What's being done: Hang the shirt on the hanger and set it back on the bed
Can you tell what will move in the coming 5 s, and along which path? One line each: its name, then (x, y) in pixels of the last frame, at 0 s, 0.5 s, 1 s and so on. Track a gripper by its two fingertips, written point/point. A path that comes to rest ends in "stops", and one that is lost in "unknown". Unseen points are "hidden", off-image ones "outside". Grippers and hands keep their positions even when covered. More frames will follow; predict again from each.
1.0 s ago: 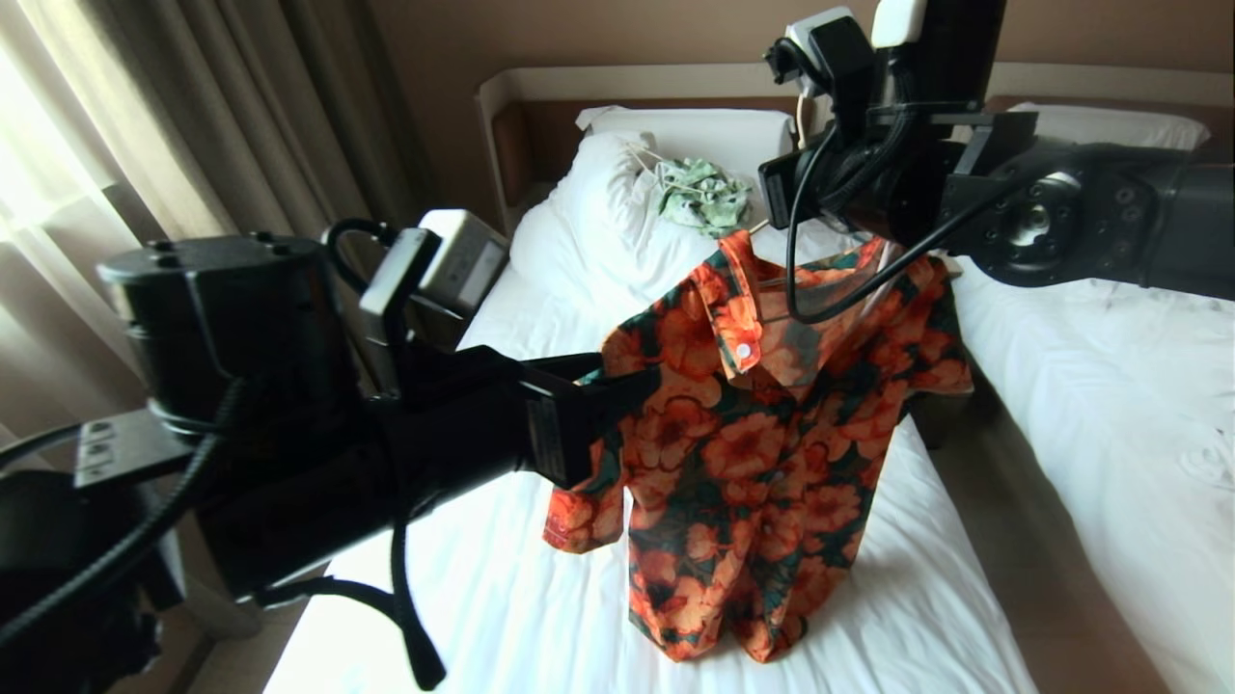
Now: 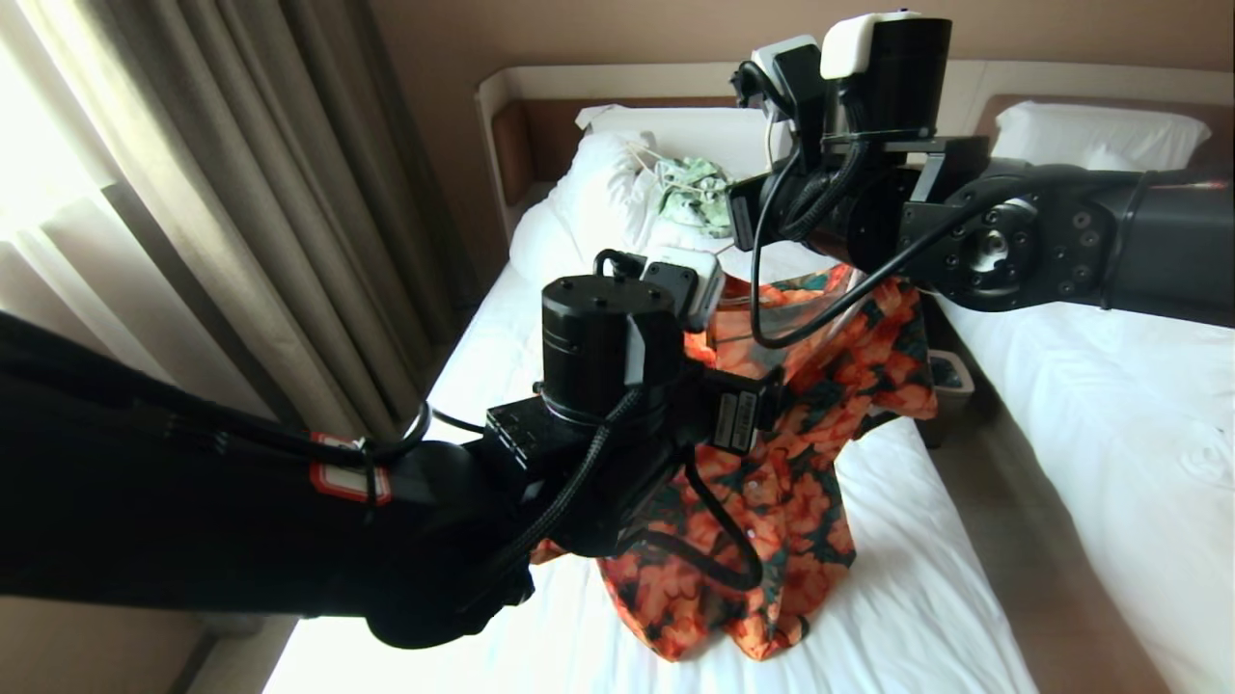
orange floral shirt: (733, 447) (730, 437) (728, 423) (710, 393) (711, 424) (716, 458) (728, 501) (720, 535) (721, 542) (721, 548) (722, 553)
thin wire hanger: (754, 308) (771, 300) (779, 292) (774, 283) (742, 308) (709, 334) (671, 362) (642, 383) (675, 438) (709, 492) (731, 540)
robot's left gripper: (667, 343)/(772, 373) (638, 303)/(722, 324) (634, 287)/(636, 288) (461, 288)/(463, 288) (454, 364)/(457, 364) (431, 385)/(481, 388) (320, 412)/(349, 411) (168, 421)/(170, 421) (154, 441)/(156, 440) (153, 456)/(155, 455) (150, 462)/(152, 461)
robot's right gripper: (749, 180)/(755, 178) (757, 182)/(763, 180) (770, 176)/(776, 174) (787, 180)/(794, 179) (751, 198)/(757, 196) (717, 228)/(722, 226) (696, 278)/(701, 278) (676, 315)/(681, 317) (721, 371)/(726, 370) (735, 423)/(739, 422) (719, 447)/(742, 438)

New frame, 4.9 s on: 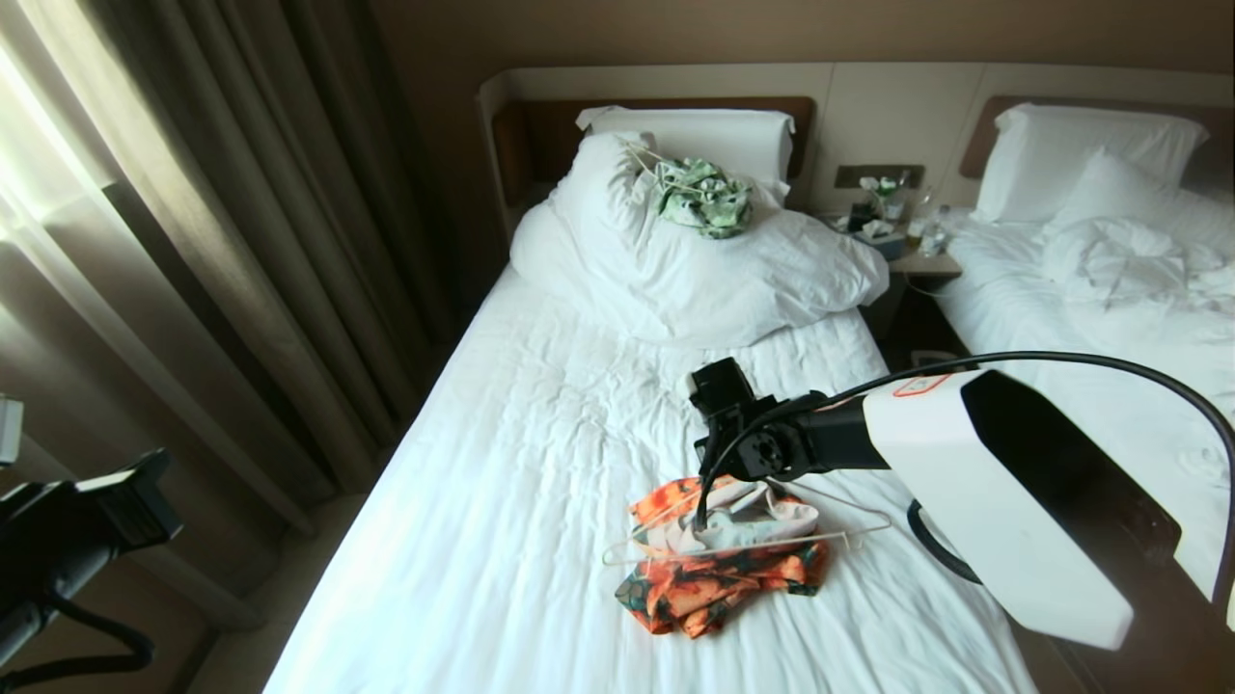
thin wire hanger: (733, 532) (724, 559) stops
robot's left gripper: (151, 462)/(154, 462) (133, 456)/(135, 455) (153, 467)/(156, 467) (60, 485)/(62, 485) outside (10, 667)/(11, 667) outside outside stops
robot's right gripper: (725, 440)/(737, 436) (721, 462)/(767, 443) (843, 396)/(844, 395) (1163, 276)/(1165, 276) outside outside outside outside outside outside outside

